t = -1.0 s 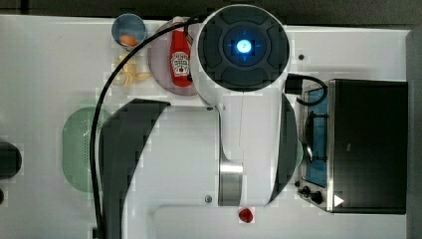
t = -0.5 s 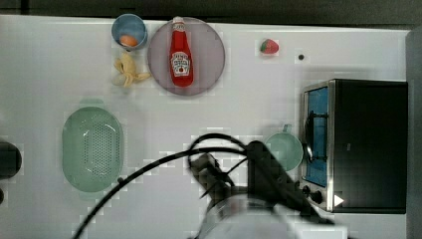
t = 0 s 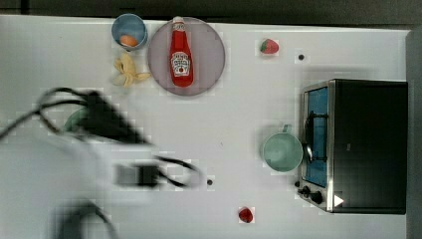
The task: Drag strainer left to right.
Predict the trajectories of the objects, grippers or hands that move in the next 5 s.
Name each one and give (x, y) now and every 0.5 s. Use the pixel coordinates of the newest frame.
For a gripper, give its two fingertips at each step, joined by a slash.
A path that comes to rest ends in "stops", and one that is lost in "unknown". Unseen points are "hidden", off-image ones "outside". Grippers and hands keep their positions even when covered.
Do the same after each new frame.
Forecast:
green oval strainer: (93, 149) (93, 149) (93, 149) (95, 149) (98, 149) (96, 150) (122, 145) (150, 141) (177, 138) (197, 138) (215, 139)
gripper: (147, 170)/(113, 135) (80, 190)/(62, 161) (82, 181)/(76, 149) (109, 171)/(110, 143) (112, 169)/(113, 144) (118, 164)/(118, 137) (146, 162)/(149, 135) (174, 154)/(176, 128) (199, 154)/(200, 128) (224, 155)/(227, 129) (238, 156)/(240, 130)

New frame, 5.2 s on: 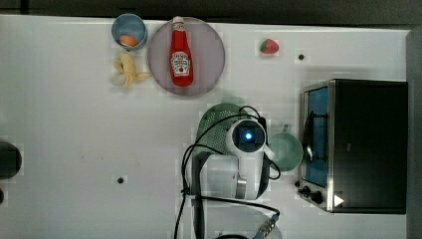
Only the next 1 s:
gripper: (239, 160)/(237, 134) (232, 155)/(218, 128) (243, 162)/(221, 124)

